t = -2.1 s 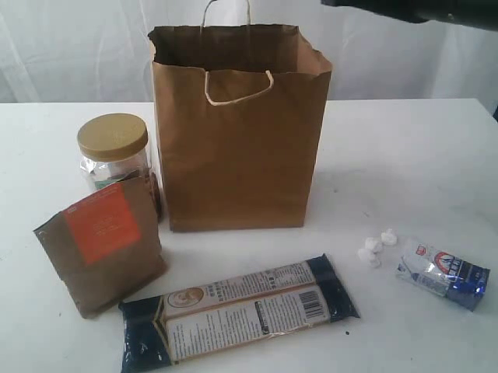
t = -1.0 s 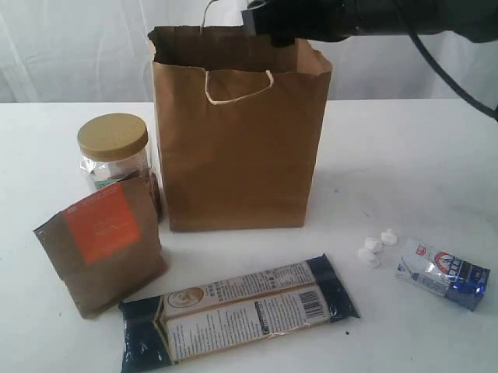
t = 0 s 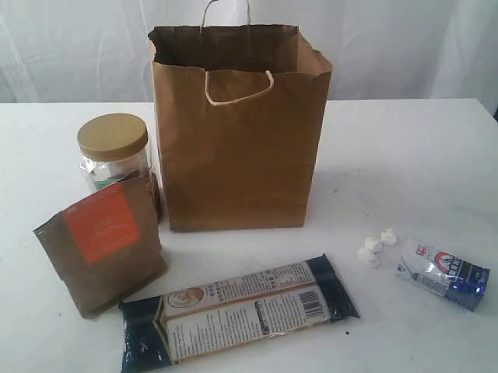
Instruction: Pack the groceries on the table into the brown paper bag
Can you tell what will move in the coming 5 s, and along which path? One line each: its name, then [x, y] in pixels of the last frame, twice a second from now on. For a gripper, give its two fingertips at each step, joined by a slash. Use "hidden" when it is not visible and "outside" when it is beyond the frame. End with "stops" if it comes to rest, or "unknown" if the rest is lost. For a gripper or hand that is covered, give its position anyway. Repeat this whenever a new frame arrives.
small white candy: [373, 245] [373, 245] [373, 245] [373, 245] [373, 245] hidden [362, 242] stops
robot's right gripper: outside [443, 156]/[488, 128] [393, 209]/[424, 191] [380, 235]/[406, 218] [382, 240]/[405, 227] [385, 238]/[390, 236] [389, 191]/[393, 189] [413, 32]/[418, 30] outside outside [254, 12]/outside

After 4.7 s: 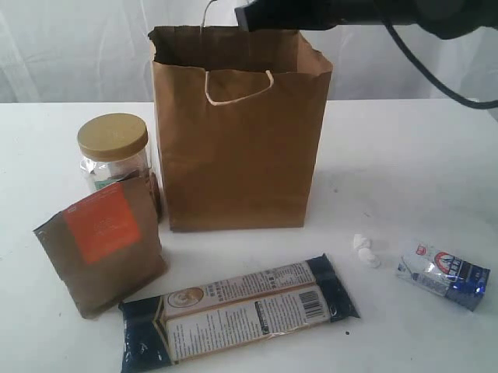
robot's right gripper: outside [252, 11]/outside outside outside [397, 203]/[435, 188] [344, 233]/[372, 221] [339, 244]/[366, 232] [347, 243]/[374, 232] [355, 246]/[367, 241] [360, 205]/[367, 202] [386, 101]/[395, 99]

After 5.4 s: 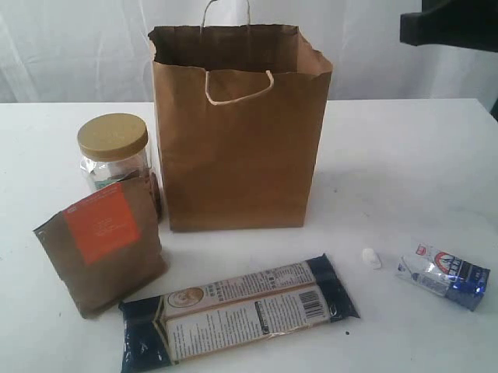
robot's right gripper: outside outside [256, 21]/[285, 9] outside outside [443, 190]/[492, 166] [391, 209]/[430, 188] [345, 245]/[375, 223] [341, 269]/[369, 247] [349, 257]/[378, 238] [350, 274]/[378, 256]

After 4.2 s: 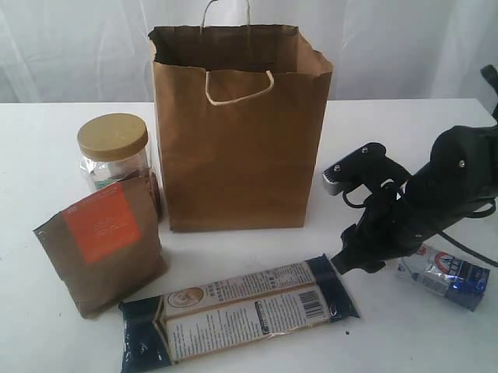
small white candy: hidden hidden hidden [366, 190] hidden hidden [275, 10] hidden hidden hidden hidden
robot's right gripper: [346, 261]/[375, 241] [349, 266]/[377, 248] [354, 276]/[380, 260] [365, 254]/[369, 251] [403, 61]/[408, 58] outside [256, 28]/[284, 15] [258, 3]/outside outside outside outside

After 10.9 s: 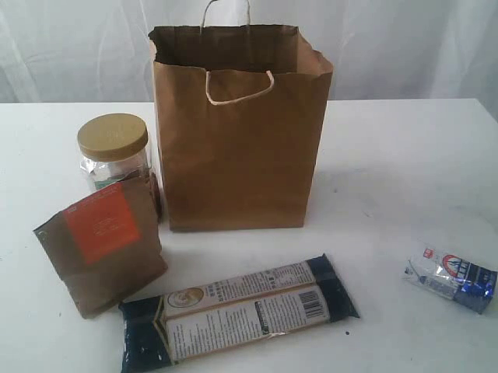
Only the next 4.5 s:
clear jar with gold lid: [120, 173] [120, 173] [120, 173] [120, 173] [120, 173] [121, 170] [123, 166] stops
robot's left gripper: outside [34, 122]/[89, 120] [90, 104]/[140, 111] [83, 127]/[151, 126] [92, 130]/[159, 129] [60, 141]/[131, 144] [52, 144]/[123, 154] [70, 167]/[142, 166] [81, 165]/[151, 158] [87, 133]/[154, 121]

